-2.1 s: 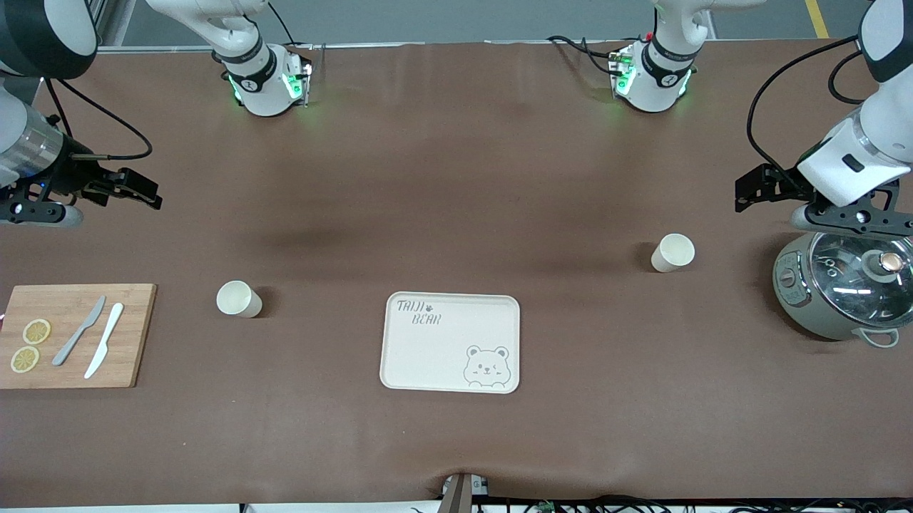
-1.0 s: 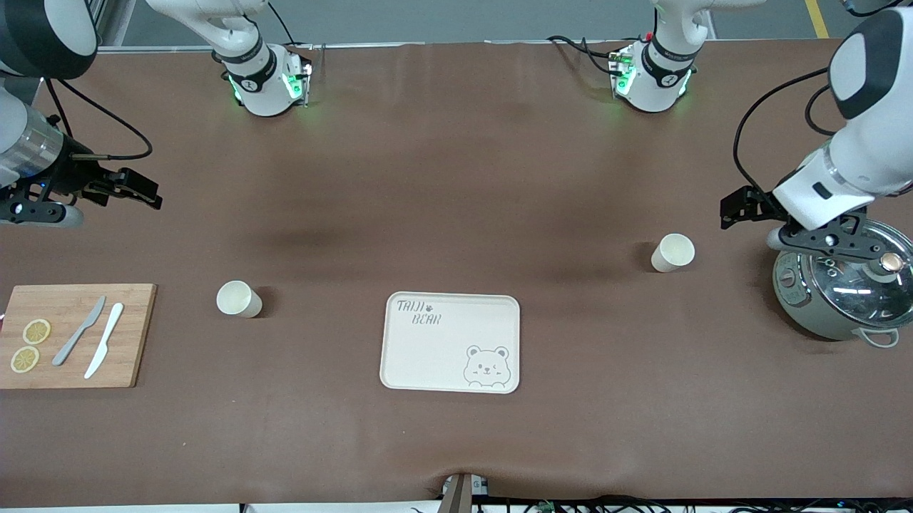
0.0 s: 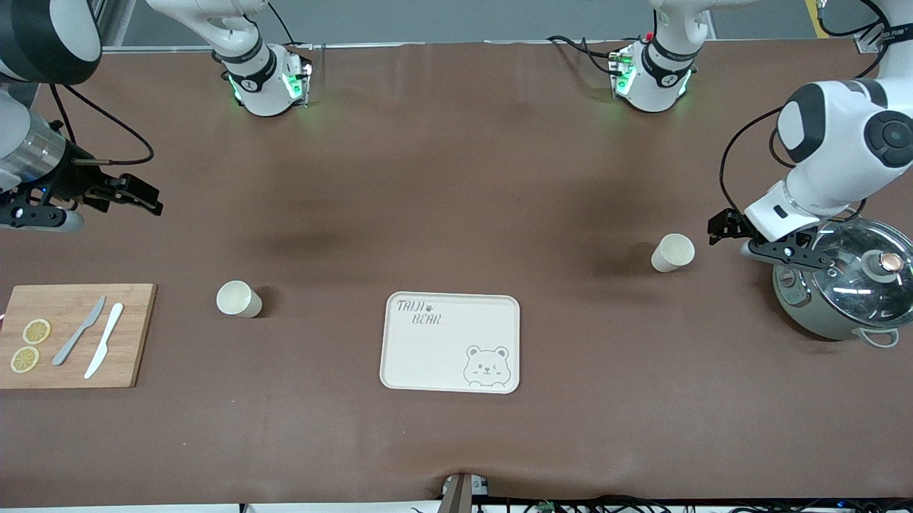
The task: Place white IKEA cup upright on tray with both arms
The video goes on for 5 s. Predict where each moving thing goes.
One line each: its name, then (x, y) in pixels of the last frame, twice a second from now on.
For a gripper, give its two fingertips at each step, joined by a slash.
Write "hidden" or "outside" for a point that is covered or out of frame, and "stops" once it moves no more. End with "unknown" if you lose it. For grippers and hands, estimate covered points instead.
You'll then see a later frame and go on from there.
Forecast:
white cup: (673, 252) (673, 252) (673, 252) (673, 252) (673, 252) (673, 252) (670, 254) (658, 264) (647, 275) (596, 290) (538, 304)
robot's left gripper: (713, 241)/(758, 252) (697, 242)/(739, 252) (682, 251)/(722, 261) (677, 254)/(716, 264) (673, 254)/(711, 263) (670, 256)/(708, 265) (680, 261)/(700, 265) (689, 265)/(691, 265) (664, 281)/(666, 281) (610, 299)/(612, 299) (546, 308)/(548, 309)
robot's right gripper: (110, 208)/(159, 210) (121, 219)/(168, 221) (116, 219)/(164, 222) (104, 218)/(154, 221) (105, 218)/(155, 221) (102, 217)/(152, 220) (105, 218)/(157, 220) (107, 218)/(159, 220) (108, 219)/(160, 221) (102, 222)/(155, 224) (105, 253)/(157, 251)

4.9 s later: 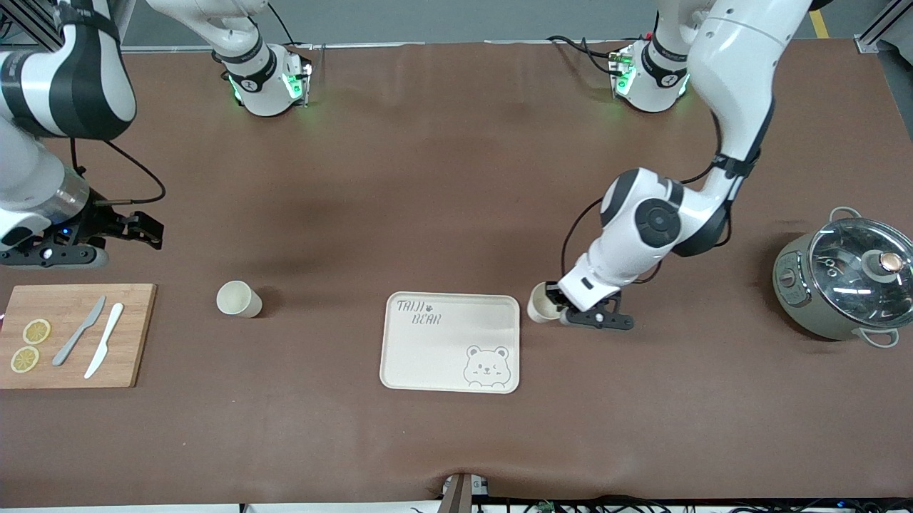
white cup: (545, 302) (516, 311) (505, 326) (492, 320) (486, 318) stops
robot's left gripper: (560, 307)/(562, 308) (529, 317)/(531, 317) (518, 333)/(520, 333) (502, 326)/(504, 326) (498, 323)/(500, 323) (498, 322)/(499, 322) (487, 322)/(505, 322) (481, 322)/(512, 323) (475, 316)/(511, 318) (490, 297)/(533, 298) (560, 286)/(611, 291)
robot's right gripper: (106, 245)/(158, 244) (125, 270)/(173, 267) (153, 293)/(197, 290) (161, 300)/(204, 297) (169, 307)/(211, 303) (182, 310)/(222, 306) (194, 305)/(233, 301) (198, 302)/(236, 298) (207, 303)/(232, 300) (219, 303)/(231, 302) (228, 304)/(230, 303)

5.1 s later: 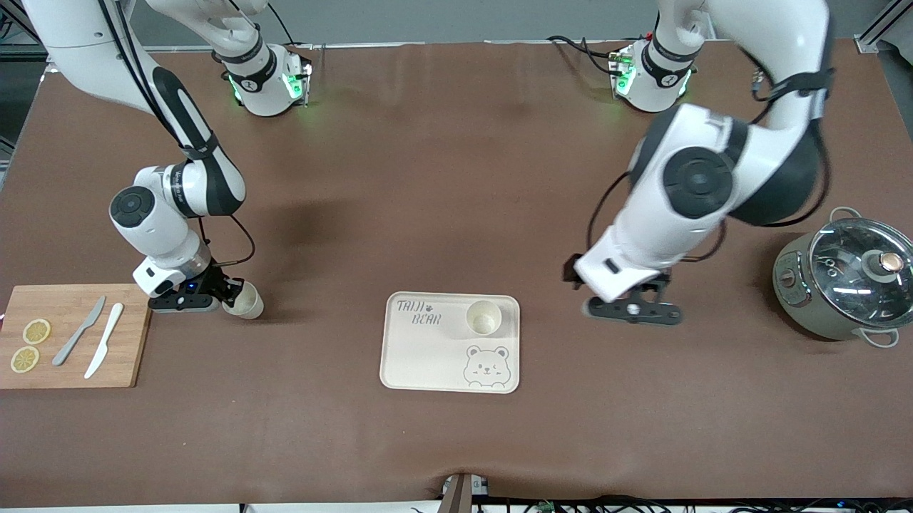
white cup: (242, 299) (242, 295) (244, 275) (315, 272) (371, 286) (393, 310) (397, 324) (400, 329) (405, 330) stops
robot's left gripper: (579, 285)/(631, 291) (649, 289)/(703, 296) (705, 282)/(761, 285) (737, 247)/(795, 247) (752, 210)/(808, 210) (750, 214)/(805, 215) (754, 232)/(811, 234) (761, 236)/(819, 244) stops
robot's right gripper: (229, 304)/(230, 304) (228, 298)/(230, 298) (230, 275)/(231, 275) (301, 268)/(302, 269) (367, 283)/(369, 284) (390, 306)/(391, 307) (387, 319)/(389, 320) (390, 325)/(391, 326) (396, 325)/(398, 326) (397, 326)/(399, 327) (391, 323)/(405, 332)

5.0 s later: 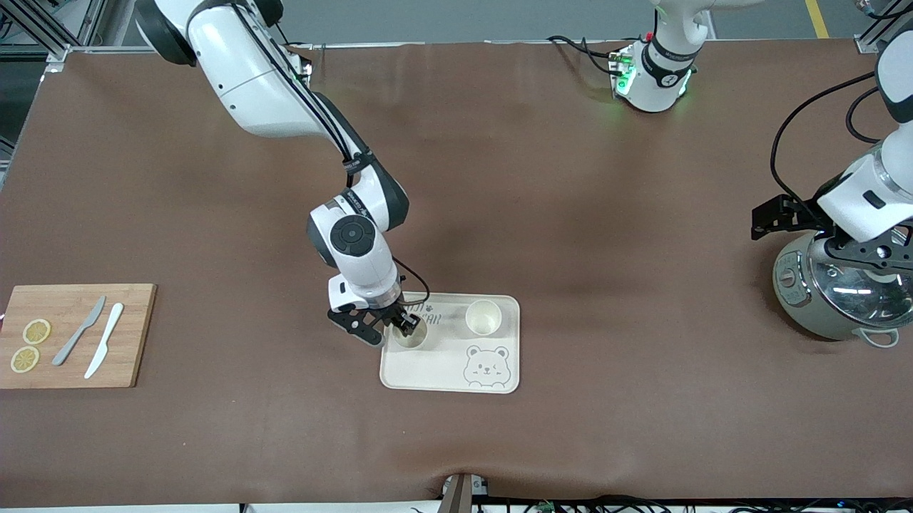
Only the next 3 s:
robot's right gripper: (390, 323)/(406, 332) (379, 318)/(412, 336) (334, 263)/(375, 282) (192, 209)/(246, 218) (100, 191)/(154, 197) (120, 204)/(170, 210) (123, 204)/(172, 209)

